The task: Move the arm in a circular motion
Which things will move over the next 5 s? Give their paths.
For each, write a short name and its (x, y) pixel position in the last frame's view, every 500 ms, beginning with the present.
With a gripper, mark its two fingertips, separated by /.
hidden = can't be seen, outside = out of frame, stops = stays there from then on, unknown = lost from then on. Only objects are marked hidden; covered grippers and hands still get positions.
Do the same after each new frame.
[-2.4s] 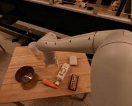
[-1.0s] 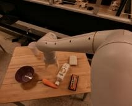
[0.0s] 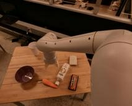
robot's right gripper: (47, 70)/(59, 68) (47, 70)/(59, 68) (50, 68)/(63, 66) (53, 60)/(66, 59) (47, 55)/(59, 53) (39, 56)/(51, 54) (34, 63)/(46, 60) (36, 68)/(49, 65) (44, 68)/(58, 66) (53, 61)/(66, 60) (53, 55)/(65, 53)

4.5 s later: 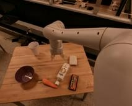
robot's right gripper: (53, 61)/(66, 60) (53, 55)/(65, 53) (46, 53)/(57, 50) (36, 58)/(48, 54) (30, 66)/(42, 61) (36, 72)/(49, 68) (50, 69)/(64, 67) (57, 59)/(69, 57) (50, 52)/(62, 50) (41, 53)/(52, 49) (33, 60)/(45, 55)

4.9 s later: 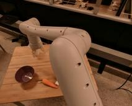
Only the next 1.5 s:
robot's right gripper: (34, 58)/(46, 54) (33, 68)/(45, 62) (44, 69)/(57, 65) (46, 65)/(59, 62)

